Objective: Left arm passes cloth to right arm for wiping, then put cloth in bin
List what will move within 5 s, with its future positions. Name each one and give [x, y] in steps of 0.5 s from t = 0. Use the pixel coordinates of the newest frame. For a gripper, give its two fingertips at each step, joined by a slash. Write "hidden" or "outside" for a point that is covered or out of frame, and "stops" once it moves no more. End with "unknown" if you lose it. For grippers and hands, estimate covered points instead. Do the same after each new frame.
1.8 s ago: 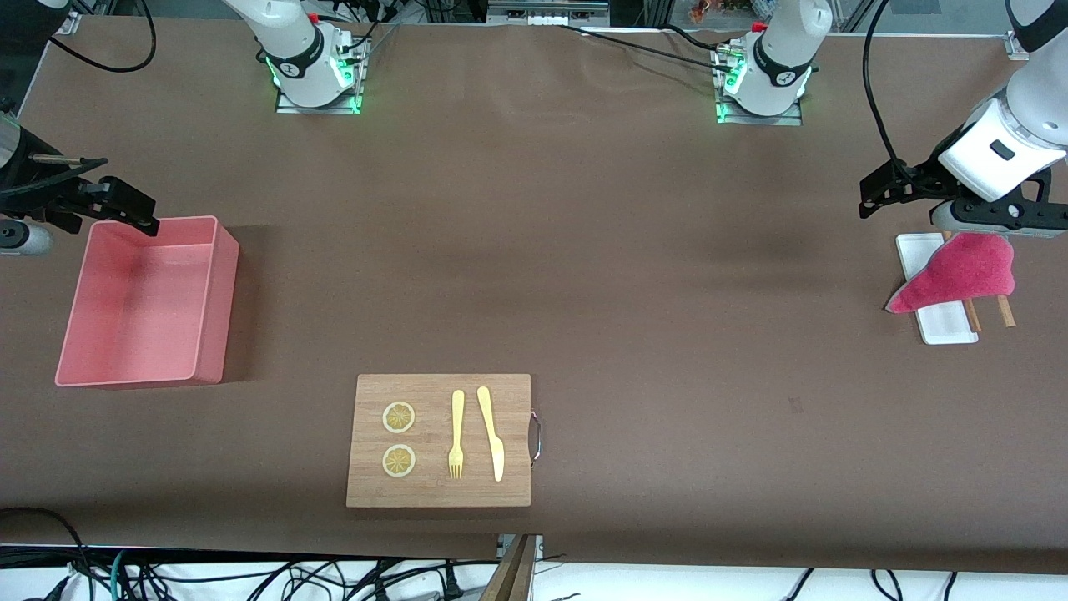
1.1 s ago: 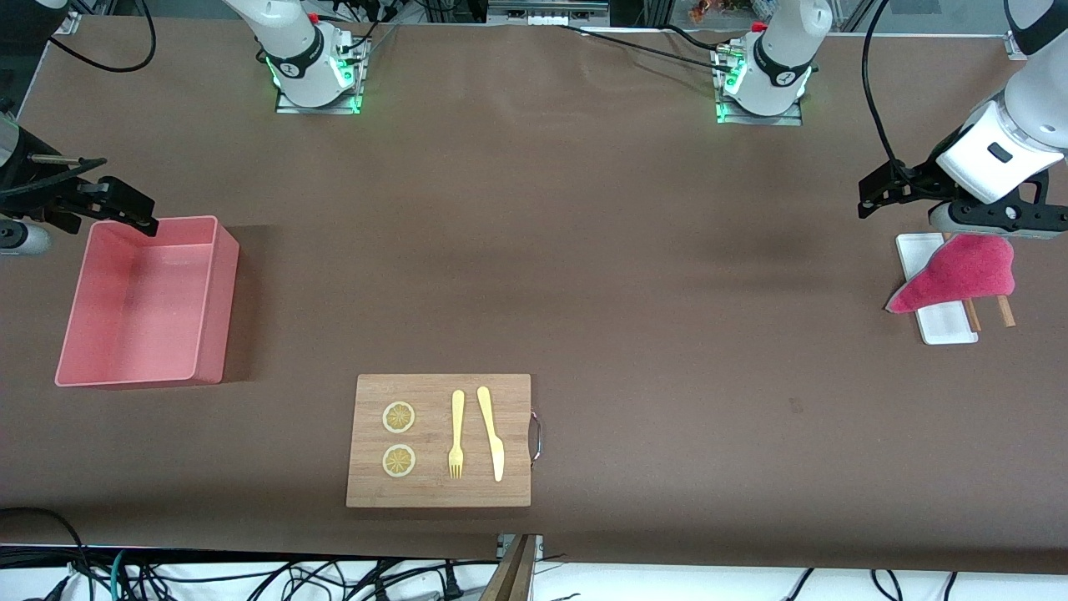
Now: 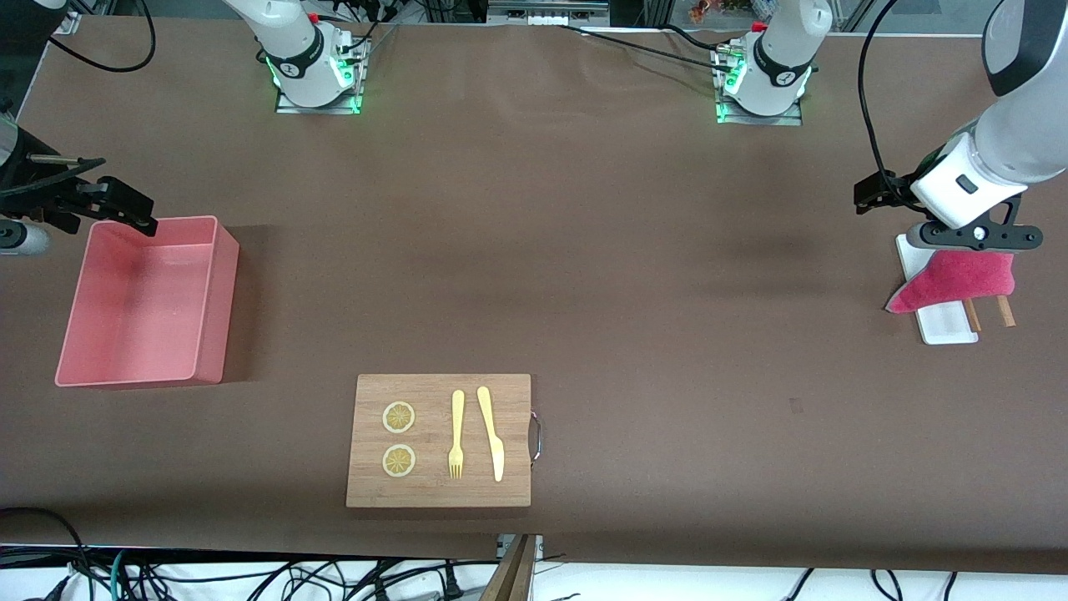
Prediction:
pink cloth: [959, 274] [959, 274] [958, 273] [953, 272] [951, 272] [950, 272] [933, 277] [906, 286] [838, 288] [712, 283] [586, 277]
robot's left gripper: [865, 204]/[930, 207] [909, 196]/[976, 211] [970, 226]/[1026, 258] [988, 262]/[1025, 304] [981, 273]/[1003, 312] [985, 274]/[998, 302] [986, 281]/[987, 283] [982, 277]/[983, 279] [861, 278]/[862, 280] [700, 263]/[700, 265] [589, 248]/[589, 250]
robot's right gripper: [79, 227]/[151, 230] [79, 227]/[150, 230] [80, 228]/[151, 231] [81, 230]/[152, 232] [78, 231]/[149, 233] [77, 231]/[149, 233] [81, 233]/[151, 236] [87, 235]/[156, 238] [117, 233]/[181, 236] [198, 248]/[251, 259] [320, 268]/[355, 297]

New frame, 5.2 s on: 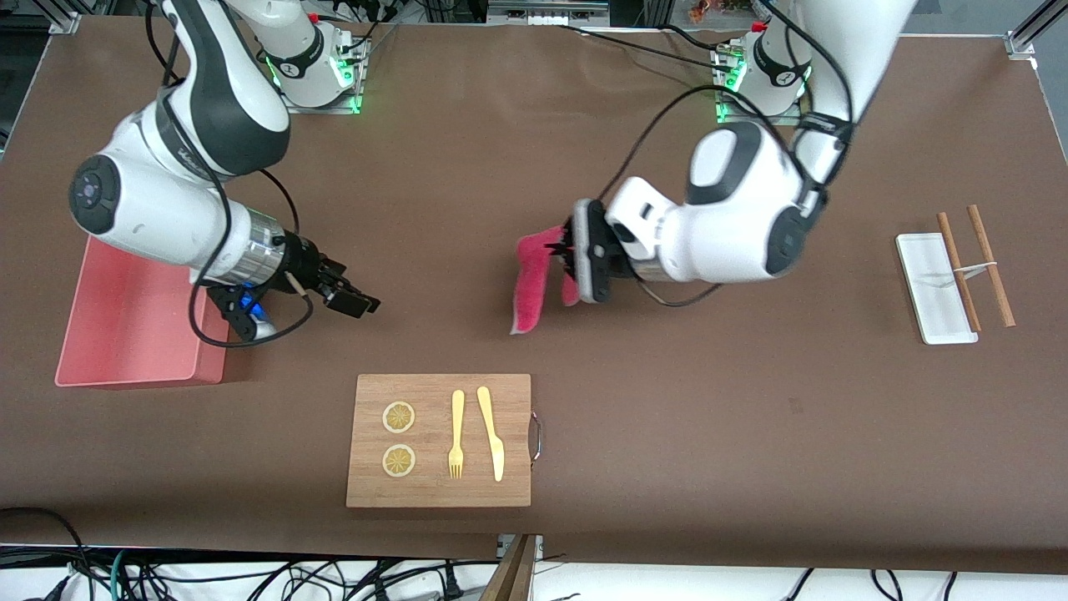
pink cloth: [541, 275] [477, 271] [476, 270] [479, 269] [489, 273] [496, 278] [499, 275] [521, 268] [482, 272] [402, 282] [383, 279]
robot's left gripper: [549, 247]/[549, 249] [482, 235]/[482, 236] [481, 235]/[481, 237] [481, 235]/[481, 237] [481, 236]/[481, 239] [486, 219]/[489, 260] [627, 236]/[633, 294] [775, 257]/[790, 312] [856, 243]/[881, 300] [885, 245]/[944, 289] [866, 230]/[933, 237]
robot's right gripper: [344, 273]/[375, 306] [389, 276]/[418, 309] [427, 276]/[455, 311] [461, 275]/[484, 305] [478, 288]/[480, 292] [478, 290]/[479, 291] [488, 277]/[488, 278] [527, 259]/[527, 260] [466, 276]/[467, 276] [358, 293]/[359, 293] [311, 299]/[312, 299]

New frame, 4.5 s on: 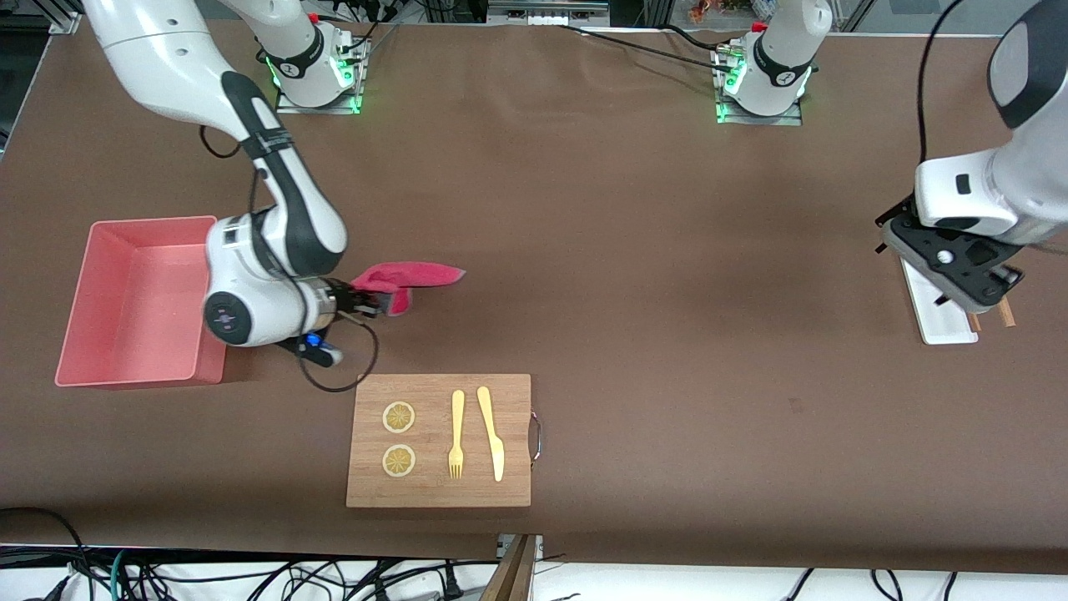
pink cloth: [404, 282] [385, 279] [391, 275] [434, 269] [477, 263] [420, 264] [333, 265] [249, 267] [182, 263] [147, 279] [163, 292]
robot's left gripper: [885, 250]/[939, 297] [867, 229]/[935, 238] [863, 231]/[930, 236] stops
robot's right gripper: [369, 293]/[370, 293] [307, 298]/[308, 298] [414, 299]/[415, 300] [498, 287]/[499, 287] [491, 289]/[492, 289] [387, 304]/[388, 305] [305, 302]/[306, 302] [187, 246]/[188, 246] [71, 230]/[73, 230] [98, 276]/[99, 276] [91, 298]/[119, 295]

